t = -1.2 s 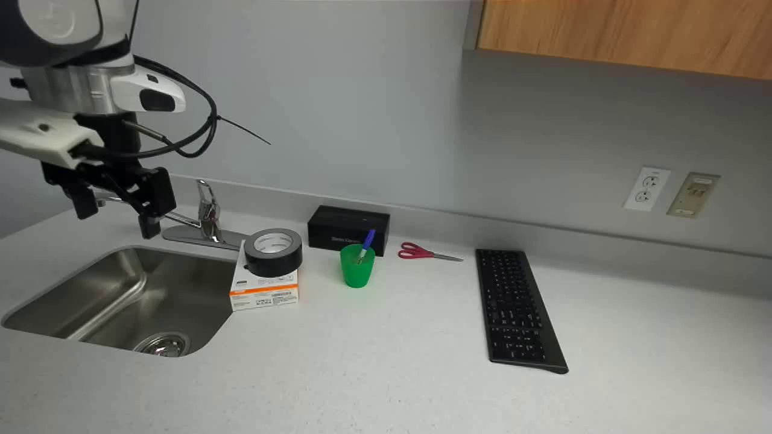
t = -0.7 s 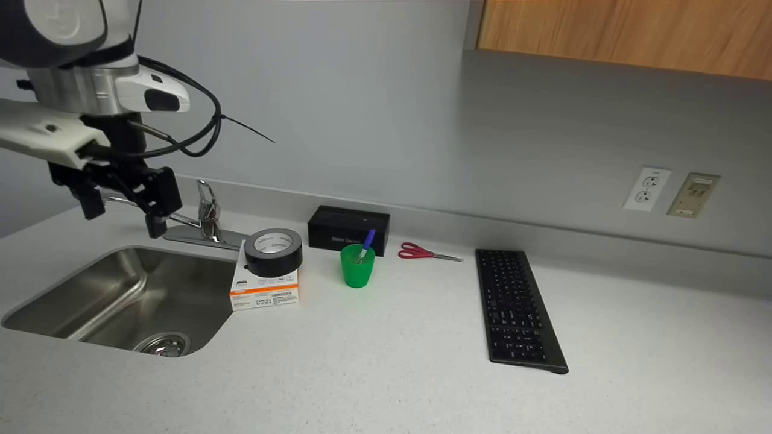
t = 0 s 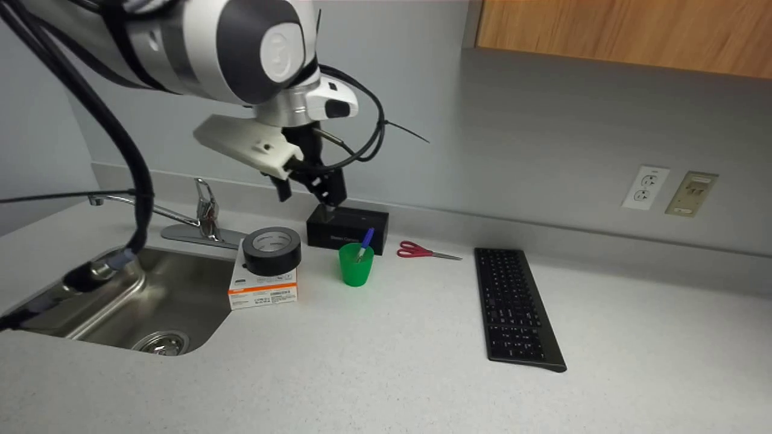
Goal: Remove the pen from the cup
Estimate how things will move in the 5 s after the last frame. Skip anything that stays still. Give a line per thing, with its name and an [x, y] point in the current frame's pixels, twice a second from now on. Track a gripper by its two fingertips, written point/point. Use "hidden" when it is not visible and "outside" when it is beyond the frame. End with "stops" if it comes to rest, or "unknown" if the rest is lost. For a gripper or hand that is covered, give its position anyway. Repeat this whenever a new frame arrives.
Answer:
blue-capped marker pen: [361, 256] [361, 256] [361, 256] [361, 256] [361, 256] [361, 256] [357, 245] [355, 250] [362, 309] [374, 331] [388, 336]
gripper: [329, 217]/[289, 199] [353, 219]/[317, 199] [363, 226]/[330, 208] [373, 238]/[346, 222] [380, 238]/[356, 223] [376, 238]/[366, 232] [373, 214]/[370, 212] [376, 222]/[372, 220] [387, 279]/[382, 278] [394, 301]/[389, 300] [401, 294]/[381, 293]

